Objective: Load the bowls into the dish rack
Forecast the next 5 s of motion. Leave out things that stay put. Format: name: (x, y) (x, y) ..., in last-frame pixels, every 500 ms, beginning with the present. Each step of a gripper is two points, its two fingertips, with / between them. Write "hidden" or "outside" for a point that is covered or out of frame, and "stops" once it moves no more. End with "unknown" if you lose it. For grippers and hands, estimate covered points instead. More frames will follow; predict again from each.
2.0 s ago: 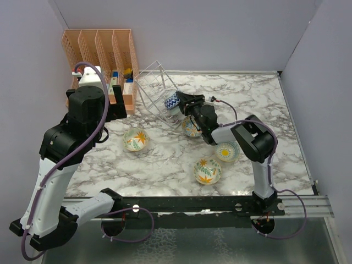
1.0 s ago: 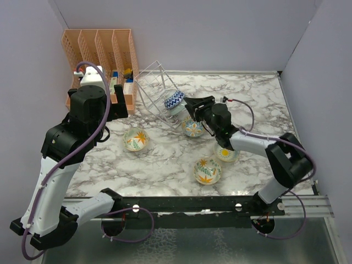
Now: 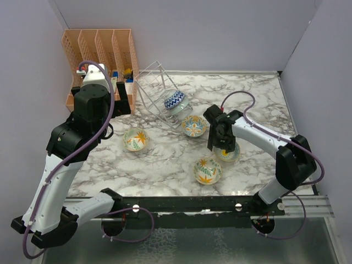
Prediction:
yellow sun-pattern bowl: (227, 150) (230, 152) (226, 139) (190, 91) (169, 73) (167, 81) (168, 89) (169, 92) stops
robot's right gripper: (213, 150)/(226, 152) (216, 151)/(219, 152) (215, 132)/(217, 132) (185, 78)/(186, 79) (167, 71)/(167, 71) (169, 76)/(169, 77) (169, 83)/(169, 84) (171, 88)/(170, 89) (171, 89)/(171, 92) (174, 92)/(175, 96) (180, 91)/(183, 96)

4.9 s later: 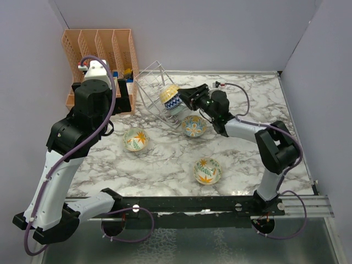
blue and orange floral bowl: (194, 126) (194, 126) hidden hidden hidden (188, 113) (164, 91) (161, 79) (165, 82) (166, 87) (166, 87)
robot's left gripper: (97, 97)/(125, 95) (97, 98)/(125, 96) (97, 98)/(125, 96) (98, 100)/(125, 97) (96, 102)/(123, 99) (94, 103)/(121, 99) (87, 99)/(116, 95) (89, 97)/(118, 95) (93, 96)/(121, 94) stops
robot's right gripper: (178, 91)/(180, 95) (185, 105)/(192, 108) (180, 137)/(190, 133) (183, 134)/(191, 129) (189, 134)/(190, 133) (181, 121)/(182, 121) (160, 80)/(161, 81) (161, 74)/(161, 75) (164, 77)/(164, 78) (166, 80)/(166, 82) (168, 81)/(168, 85)

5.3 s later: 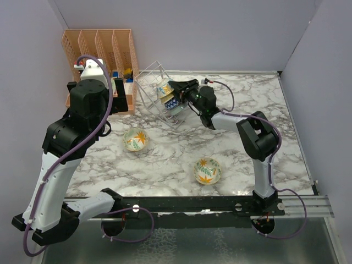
orange flower and green leaf bowl: (207, 171) (207, 171) (207, 171) (207, 171) (207, 171) (207, 171) (207, 171) (207, 171) (208, 171) (196, 147) (179, 95)
robot's left gripper: (92, 96)/(121, 94) (91, 97)/(120, 94) (91, 97)/(120, 94) (92, 97)/(120, 94) (93, 97)/(122, 95) (96, 98)/(124, 95) (100, 100)/(127, 98) (101, 100)/(128, 98) (99, 101)/(126, 99) (96, 101)/(124, 99) (89, 95)/(118, 92)
robot's right gripper: (169, 83)/(169, 87) (168, 81)/(169, 87) (170, 82)/(172, 89) (171, 83)/(173, 90) (178, 88)/(182, 95) (185, 124)/(195, 125) (189, 174)/(201, 170) (196, 181)/(206, 175) (198, 179)/(202, 176) (187, 161)/(189, 160) (171, 88)/(171, 89)

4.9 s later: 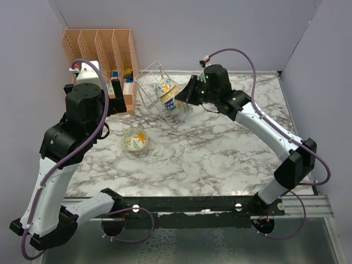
orange flower and green leaf bowl: (183, 99) (162, 80) (156, 75) (159, 78) (160, 80) stops
robot's left gripper: (91, 97)/(119, 94) (88, 95)/(117, 91) (88, 94)/(117, 92) (89, 94)/(118, 92) (89, 94)/(118, 92) (89, 94)/(118, 92) (89, 94)/(118, 92) (89, 94)/(118, 92) (84, 90)/(114, 85) (80, 93)/(110, 88) (79, 95)/(109, 90)
robot's right gripper: (175, 98)/(176, 98) (152, 67)/(153, 68) (156, 66)/(156, 67) (158, 71)/(158, 72) (160, 73)/(160, 75) (160, 77)/(160, 80) (163, 75)/(163, 82) (168, 81)/(170, 89) (146, 105)/(154, 107) (122, 147)/(137, 137) (121, 154)/(134, 142)

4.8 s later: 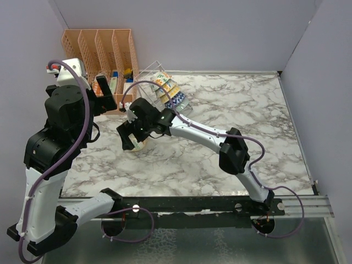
orange flower and green leaf bowl: (136, 140) hidden hidden hidden (140, 137) (142, 115) (137, 78) (153, 65) (155, 65) (153, 70) (153, 74)
robot's left gripper: (79, 95)/(109, 89) (80, 95)/(110, 89) (81, 95)/(111, 91) (80, 97)/(110, 92) (78, 96)/(108, 91) (75, 94)/(105, 88) (73, 91)/(104, 86) (74, 90)/(105, 85) (76, 91)/(107, 86) stops
robot's right gripper: (123, 150)/(137, 138) (122, 158)/(134, 146) (131, 154)/(134, 148) (134, 154)/(137, 149) (133, 145)/(134, 144) (136, 118)/(136, 118) (139, 75)/(139, 76) (158, 58)/(158, 59) (160, 58)/(160, 59) (158, 66)/(157, 67) (159, 68)/(159, 69)

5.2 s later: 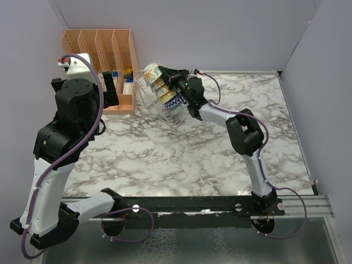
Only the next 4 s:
robot's left gripper: (78, 90)/(109, 86) (79, 90)/(109, 86) (79, 90)/(109, 86) (80, 90)/(110, 86) (82, 90)/(112, 87) (87, 92)/(116, 89) (113, 94)/(139, 95) (107, 99)/(131, 91) (103, 98)/(127, 87)
robot's right gripper: (159, 68)/(159, 69) (161, 67)/(160, 69) (164, 69)/(163, 74) (170, 72)/(169, 77) (174, 74)/(174, 79) (174, 81)/(175, 86) (181, 74)/(186, 77) (194, 79)/(214, 80) (196, 86)/(216, 86)

